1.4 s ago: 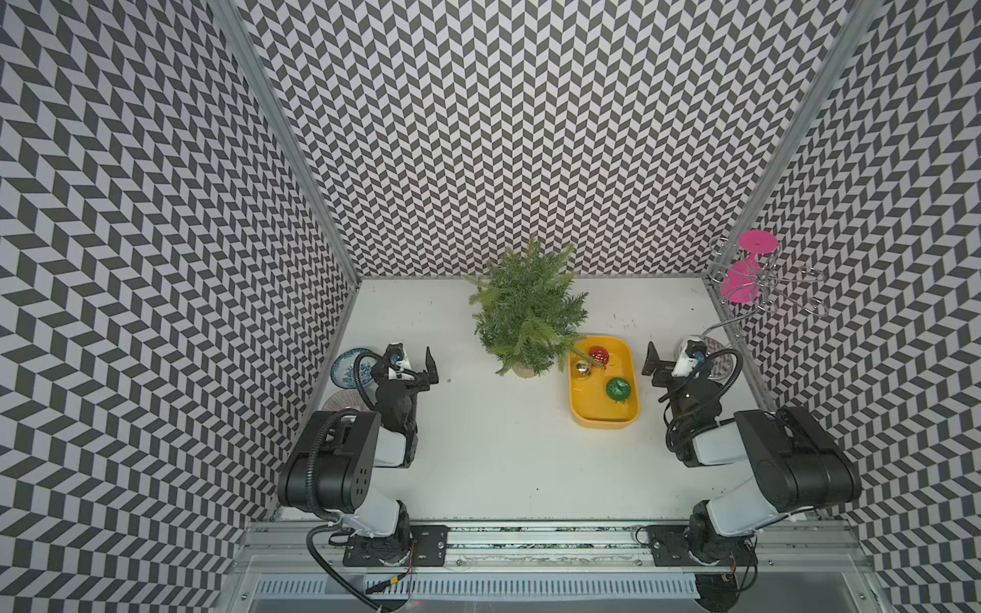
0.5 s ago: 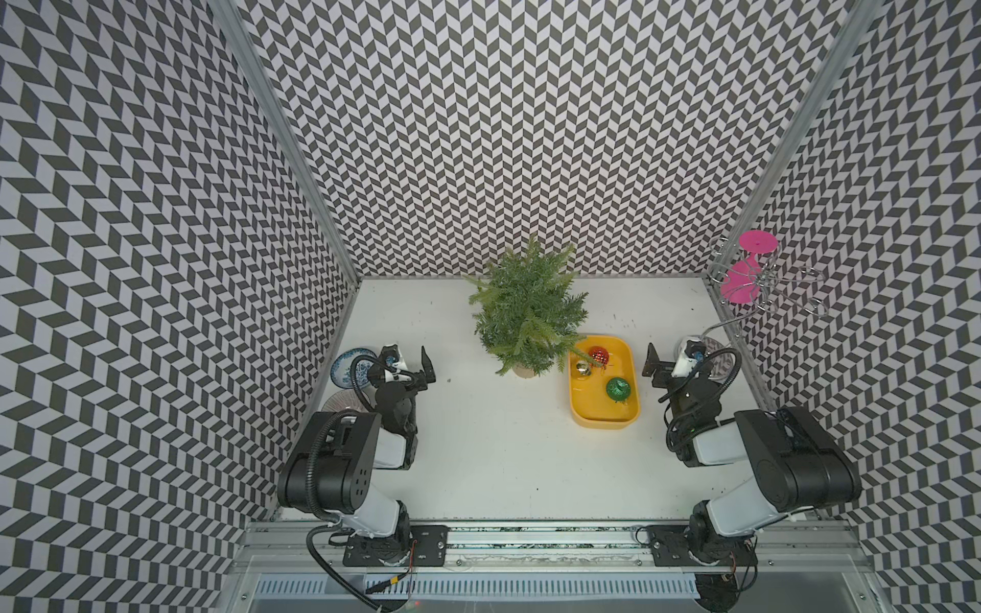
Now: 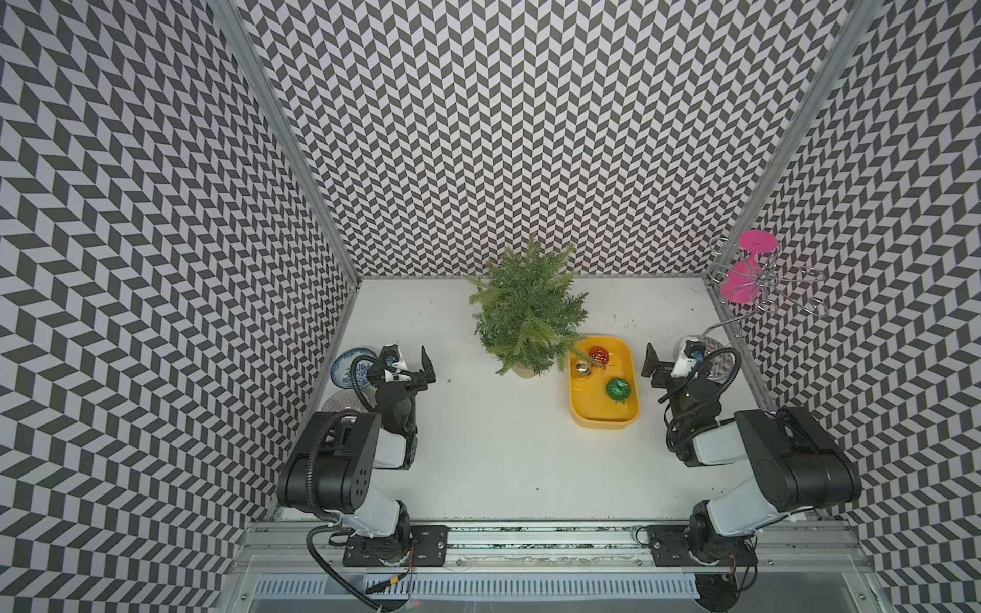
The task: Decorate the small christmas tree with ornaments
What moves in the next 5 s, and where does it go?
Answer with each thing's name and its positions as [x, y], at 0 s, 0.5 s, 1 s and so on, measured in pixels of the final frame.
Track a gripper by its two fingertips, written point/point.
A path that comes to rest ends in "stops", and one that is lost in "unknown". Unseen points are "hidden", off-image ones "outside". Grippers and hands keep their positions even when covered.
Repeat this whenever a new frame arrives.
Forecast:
left gripper: [385, 346]/[423, 345] [386, 347]/[424, 345] [387, 347]/[425, 346] [388, 347]/[426, 345] [386, 323]/[424, 321] [405, 314]/[430, 310] [432, 326]/[443, 323] [459, 344]/[463, 345] [479, 364]/[482, 367] stops
right gripper: [648, 343]/[688, 342] [648, 344]/[688, 342] [648, 344]/[688, 343] [649, 343]/[689, 342] [657, 323]/[699, 321] [645, 315]/[667, 316] [621, 332]/[628, 332] [596, 356]/[604, 351] [576, 370]/[586, 360] stops

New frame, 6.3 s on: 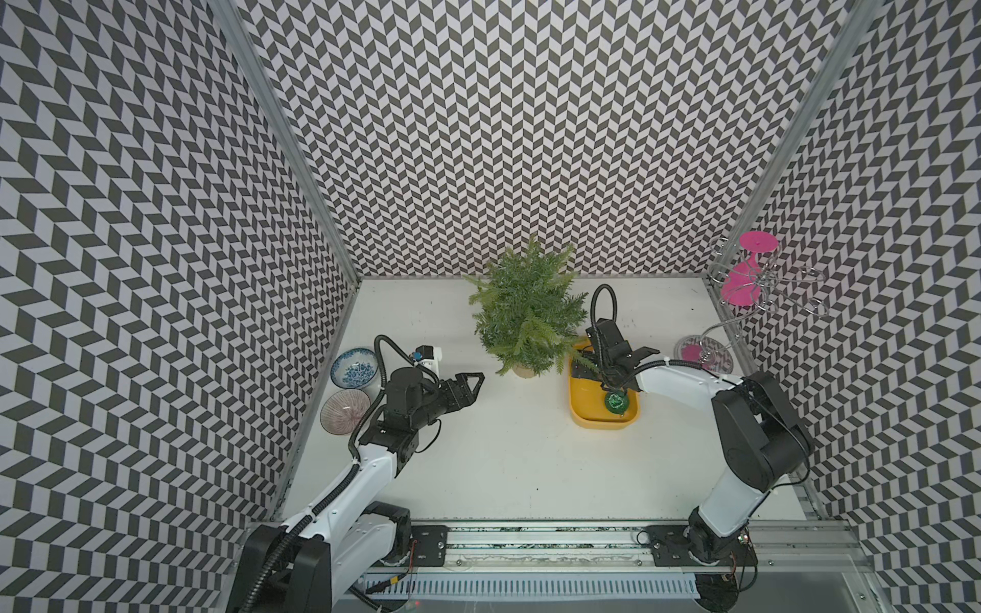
gold ball ornament: hidden hidden hidden hidden hidden hidden [608, 340] [600, 317] [584, 304] [576, 299] [576, 301]
left gripper: [483, 372]/[484, 375] [483, 372]/[484, 375] [483, 372]/[484, 375] [483, 372]/[484, 375] [483, 372]/[484, 375] [483, 368]/[485, 371] [486, 357]/[488, 361] [492, 349]/[493, 354] stops
right gripper: [572, 369]/[581, 356] [576, 370]/[582, 356] [575, 374]/[579, 359] [573, 375]/[576, 360] [576, 371]/[579, 359] [585, 360]/[589, 352] [597, 339]/[603, 334] [592, 317]/[599, 311] [579, 303]/[584, 297] [573, 297]/[578, 291] [571, 297]/[576, 292]

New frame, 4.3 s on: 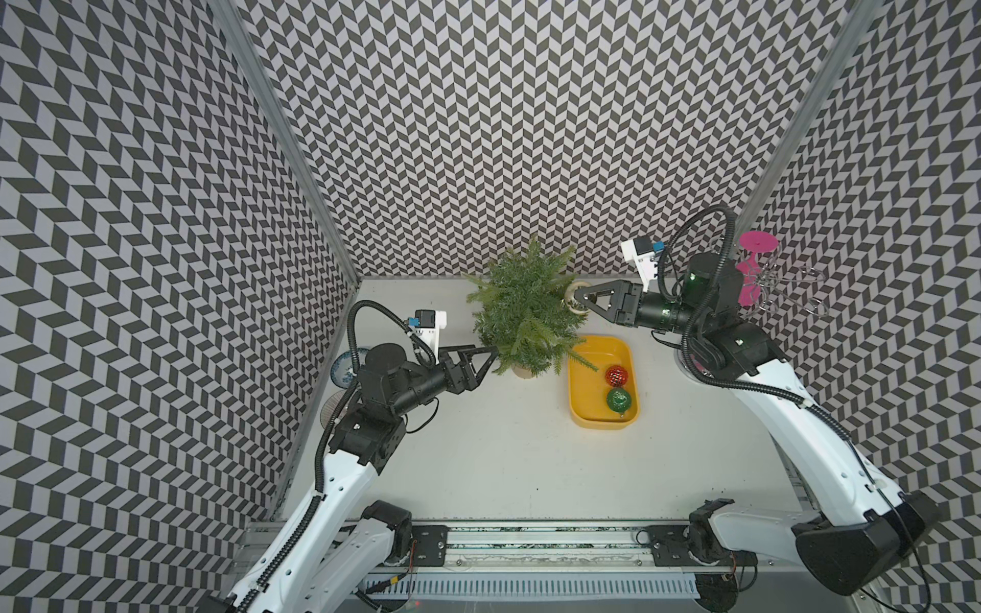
gold ball ornament: [578, 297] [576, 300] [576, 302] [580, 302] [579, 314] [566, 330] stops
left gripper: [497, 348]/[498, 352] [497, 348]/[499, 352] [498, 348]/[499, 352] [498, 348]/[500, 352] [498, 348]/[500, 352] [498, 349]/[500, 353] [499, 352]/[501, 356] [510, 378]/[511, 383] [522, 401]/[524, 405] stops
right gripper: [575, 296]/[579, 290] [572, 297]/[577, 292] [570, 297]/[574, 292] [574, 296]/[578, 291] [577, 306]/[581, 301] [580, 317]/[585, 313] [590, 326]/[596, 321] [608, 341]/[615, 337] [612, 365]/[620, 357] [605, 377]/[612, 365] [601, 380]/[608, 365]

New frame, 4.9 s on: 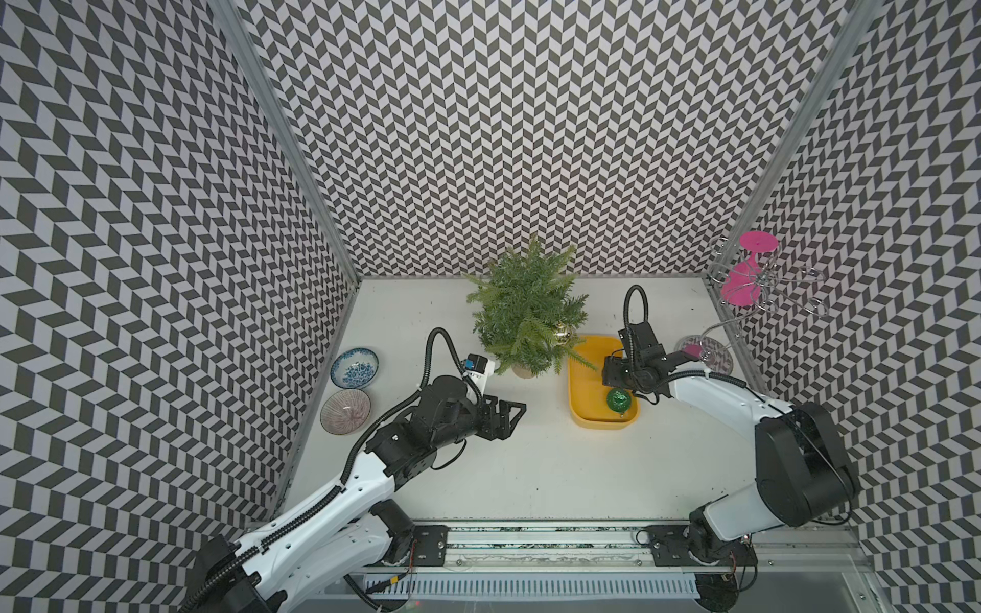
red ball ornament: hidden hidden [610, 374] hidden hidden hidden [619, 326] [605, 296] [577, 292] [559, 288] [551, 287]
left gripper: [524, 403]/[526, 408] [524, 403]/[526, 408] [524, 403]/[526, 408] [524, 403]/[526, 408] [523, 402]/[525, 406] [524, 390]/[525, 395] [518, 366]/[520, 370] [509, 336]/[510, 340] [517, 317]/[518, 322] [525, 305]/[527, 310] [535, 302]/[536, 307]
right gripper: [602, 380]/[609, 365] [595, 380]/[601, 363] [592, 375]/[598, 360] [593, 377]/[598, 361] [593, 378]/[598, 363] [594, 356]/[602, 347] [603, 326]/[611, 321] [590, 287]/[598, 282] [564, 283]/[570, 278] [546, 279]/[553, 274] [540, 276]/[546, 273]

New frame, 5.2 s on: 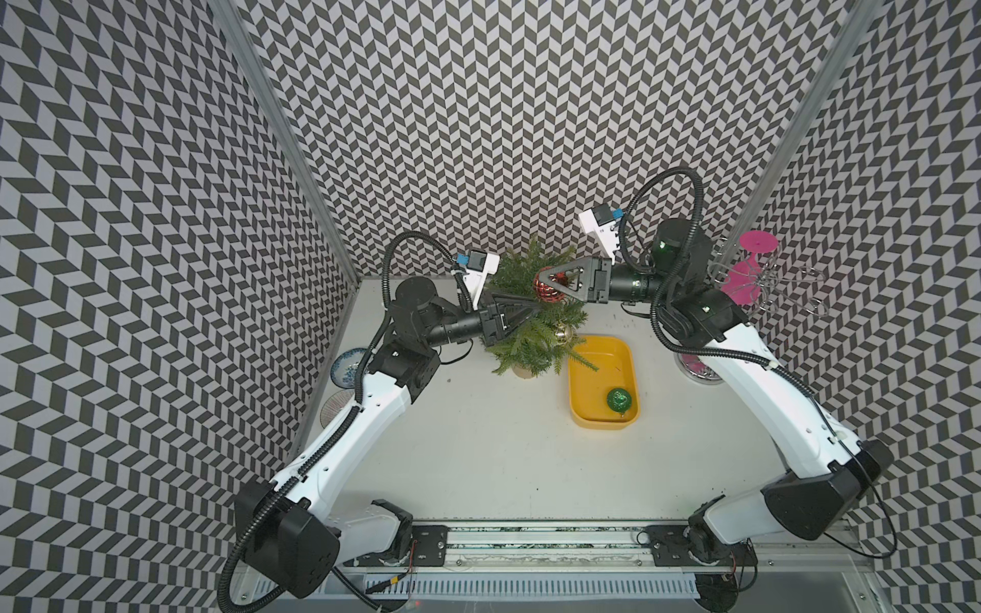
red ball ornament: [549, 287] [550, 285] [559, 277] [561, 278] [560, 277] [561, 273] [561, 268] [559, 276] stops
left gripper: [540, 302]/[540, 306] [541, 299]/[541, 303] [541, 291]/[541, 296] [540, 289]/[540, 293] [538, 282]/[538, 287] [538, 277]/[538, 282] [537, 276]/[537, 280] [538, 276]/[538, 280] [538, 275]/[538, 279] [546, 275]/[546, 280] [552, 271]/[552, 276]
right gripper: [538, 276]/[544, 273] [541, 274]/[546, 270] [549, 267]/[555, 264] [550, 268]/[556, 265] [550, 266]/[556, 263] [550, 262]/[556, 259] [550, 259]/[556, 254] [553, 267]/[559, 262] [564, 270]/[570, 265] stops

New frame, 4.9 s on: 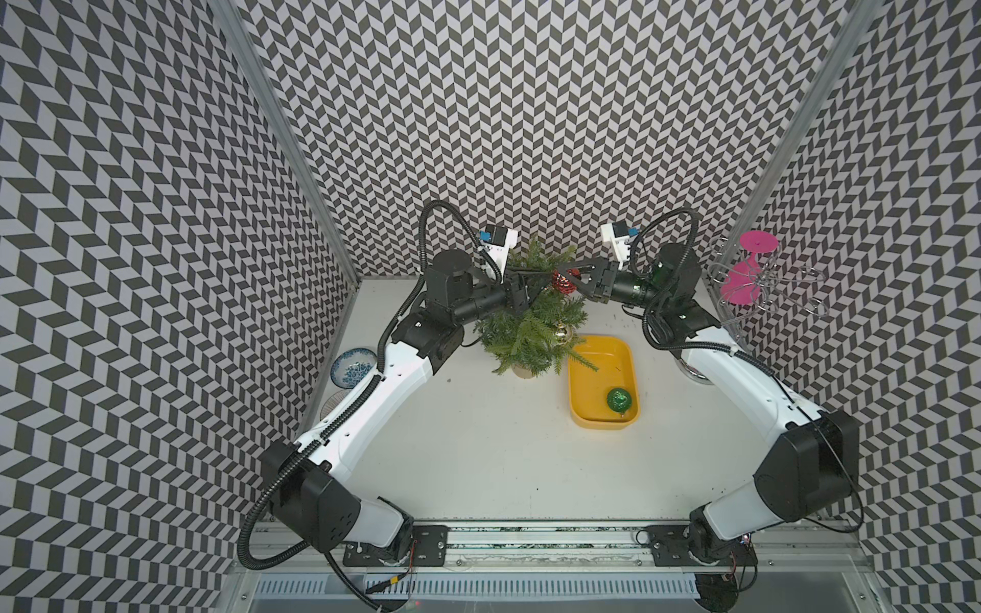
red ball ornament: [564, 282] [563, 282] [563, 282] [563, 285] [534, 308] stops
left gripper: [552, 271]/[552, 276] [552, 271]/[552, 276] [552, 271]/[552, 276] [552, 273]/[552, 277] [545, 270]/[545, 275] [548, 271]/[548, 277] [544, 284]/[544, 290] [518, 338]/[518, 344] [505, 381]/[505, 386] [504, 393]/[504, 398] [506, 392]/[506, 397]
right gripper: [559, 273]/[566, 268] [559, 273]/[566, 268] [559, 273]/[566, 268] [558, 274]/[564, 270] [557, 283]/[561, 277] [564, 294]/[568, 287] [581, 308]/[587, 304] [599, 347]/[605, 343] [600, 382]/[606, 374] [602, 403]/[605, 387] [600, 406]/[604, 389]

